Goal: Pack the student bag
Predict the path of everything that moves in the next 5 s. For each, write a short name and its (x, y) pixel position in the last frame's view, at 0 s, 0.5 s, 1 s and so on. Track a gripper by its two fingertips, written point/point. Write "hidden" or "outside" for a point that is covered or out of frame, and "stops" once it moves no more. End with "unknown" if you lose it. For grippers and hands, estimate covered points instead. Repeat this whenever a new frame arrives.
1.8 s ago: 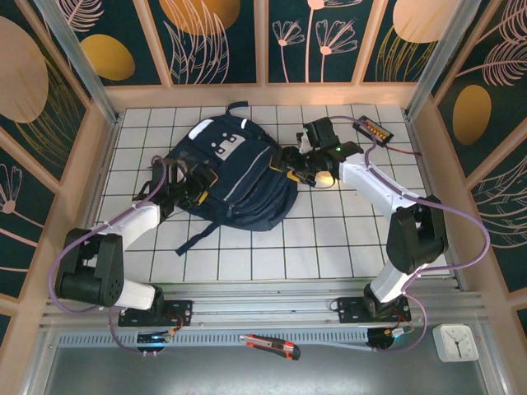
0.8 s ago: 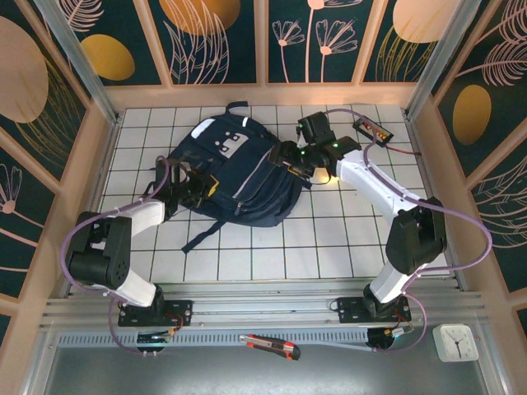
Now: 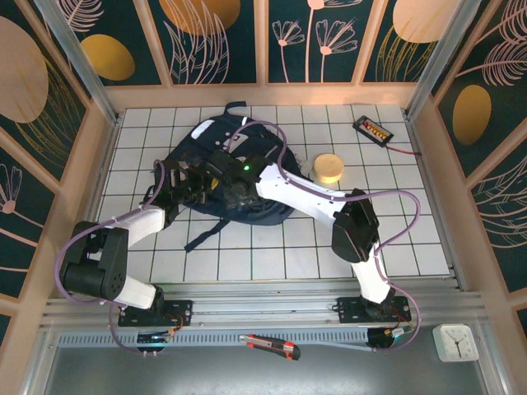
robot's left gripper: (218, 175)/(218, 174) (218, 171)/(218, 171) (222, 165)/(222, 165) (223, 166)/(223, 165) (223, 165)/(223, 165) (223, 165)/(223, 165) (223, 165)/(223, 165) (222, 165)/(223, 165) (222, 164)/(222, 164) (226, 162)/(226, 161) (228, 160)/(228, 159)
robot's right gripper: (234, 199)/(251, 195) (229, 192)/(248, 188) (238, 203)/(255, 199) (244, 196)/(259, 194) (246, 192)/(252, 191) (248, 191)/(251, 191) (252, 192)/(252, 192) (281, 182)/(282, 182) (241, 190)/(254, 190) (245, 185)/(257, 185) (257, 185)/(257, 185)

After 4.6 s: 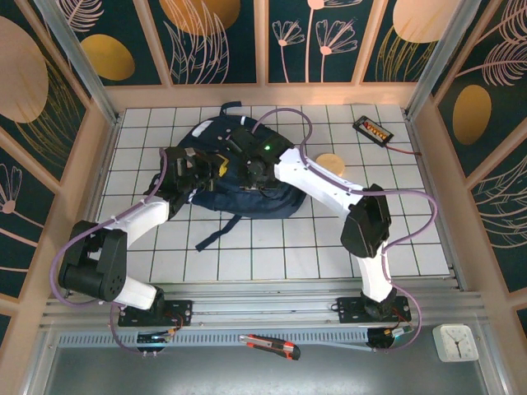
navy blue backpack: (240, 167) (241, 167) (242, 168) (239, 167) (231, 162) stops
robot's left gripper: (227, 161)/(227, 161) (228, 160)/(228, 160) (228, 163)/(228, 163) (219, 167)/(219, 166) (203, 168)/(207, 153) (211, 186)/(212, 172) (215, 181)/(215, 167) (215, 171)/(216, 157) (214, 173)/(217, 158) (212, 178)/(215, 162) (214, 181)/(217, 168)
robot's right gripper: (249, 186)/(258, 186) (257, 185)/(257, 185) (267, 185)/(267, 185) (256, 188)/(256, 188) (232, 185)/(232, 185) (227, 185)/(227, 185) stops

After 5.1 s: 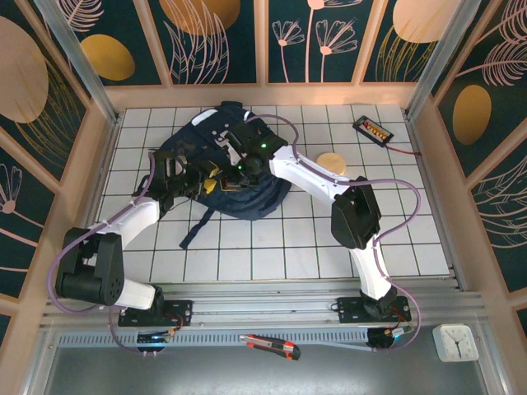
navy blue backpack: (228, 162) (228, 162) (231, 164) (233, 162) stops
robot's left gripper: (215, 180)/(217, 169) (217, 176)/(217, 175) (217, 178)/(217, 177) (213, 179)/(214, 178) (200, 165)/(205, 157) (192, 173)/(196, 157) (213, 179)/(216, 162) (216, 188)/(218, 171) (218, 183)/(218, 178) (215, 182)/(215, 182) (211, 177)/(211, 176)
robot's right gripper: (224, 189)/(225, 189) (226, 190)/(226, 190) (255, 180)/(256, 180) (258, 179)/(258, 179) (234, 192)/(234, 192) (231, 190)/(231, 190) (230, 185)/(230, 185) (228, 189)/(228, 189) (229, 192)/(229, 192) (249, 192)/(249, 192) (273, 180)/(274, 180)

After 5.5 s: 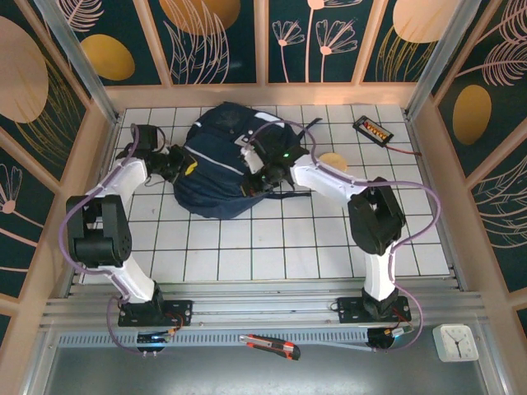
robot's left gripper: (193, 165)/(193, 165) (183, 172)/(196, 149) (204, 179)/(212, 156) (209, 187)/(215, 168) (214, 183)/(214, 182) (215, 183)/(215, 183) (218, 180)/(218, 180) (206, 184)/(213, 159) (175, 165)/(191, 144) (135, 173)/(161, 160) (129, 188)/(158, 175)
robot's right gripper: (245, 192)/(246, 192) (234, 197)/(234, 197) (234, 197)/(235, 197) (234, 197)/(234, 197) (235, 196)/(235, 196) (249, 192)/(249, 192) (256, 182)/(257, 182) (268, 163)/(279, 161) (305, 133)/(319, 133) (348, 141)/(365, 140) (358, 175)/(374, 176)

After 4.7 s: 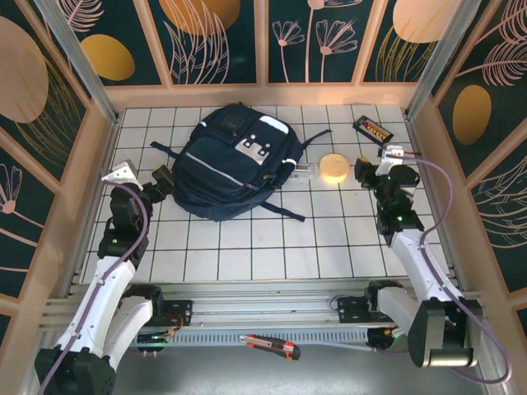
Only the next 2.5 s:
robot's left gripper: (131, 180)/(159, 167) (128, 188)/(157, 175) (128, 192)/(157, 180) (121, 189)/(150, 176) (131, 187)/(159, 177) (136, 186)/(164, 179)
robot's right gripper: (362, 158)/(380, 158) (358, 173)/(374, 174) (359, 176)/(374, 177) stops

